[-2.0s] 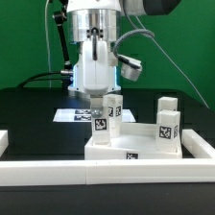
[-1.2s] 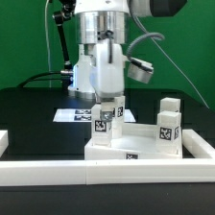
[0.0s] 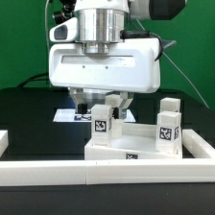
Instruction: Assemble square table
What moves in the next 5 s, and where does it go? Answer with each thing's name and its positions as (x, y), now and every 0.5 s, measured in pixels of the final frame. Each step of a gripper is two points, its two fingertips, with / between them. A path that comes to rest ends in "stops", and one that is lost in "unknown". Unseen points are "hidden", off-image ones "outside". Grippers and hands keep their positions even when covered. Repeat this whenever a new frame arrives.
white table leg: (102, 126) (102, 126) (101, 126) (103, 126) (108, 126) (112, 126) stops
white square tabletop with legs: (137, 141) (137, 141) (137, 141) (138, 141) (141, 140) (144, 140) stops
gripper: (84, 114)/(116, 117) (87, 114)/(116, 117) (94, 115)/(109, 117) (95, 115)/(106, 117) (101, 115)/(105, 118) (112, 115)/(108, 118) (114, 114)/(108, 120) (114, 115)/(125, 121) (109, 115)/(132, 121) (97, 116)/(130, 120) (100, 117)/(124, 119)

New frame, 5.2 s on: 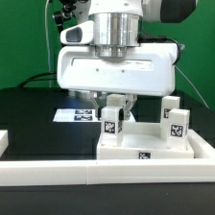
gripper: (104, 117)/(120, 119) (107, 117)/(119, 119) (110, 117)/(115, 119) (111, 117)/(109, 119) (112, 117)/(106, 119) (113, 117)/(105, 120) (105, 117)/(112, 122) (99, 117)/(117, 122) (94, 118)/(122, 122) (94, 117)/(126, 121) (102, 118)/(116, 120)

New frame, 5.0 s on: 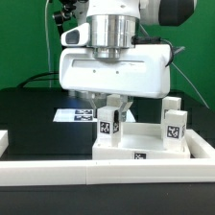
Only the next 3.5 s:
white table leg: (109, 127) (106, 126) (104, 125) (102, 125) (101, 125) (98, 125) stops
white square tabletop with legs: (141, 140) (140, 139) (138, 138) (136, 140) (135, 141) stops
gripper: (102, 118)/(116, 120) (102, 118)/(111, 120) (103, 117)/(103, 119) (107, 118)/(100, 119) (109, 118)/(97, 119) (106, 119)/(92, 120) (100, 117)/(92, 121) (96, 115)/(101, 119)

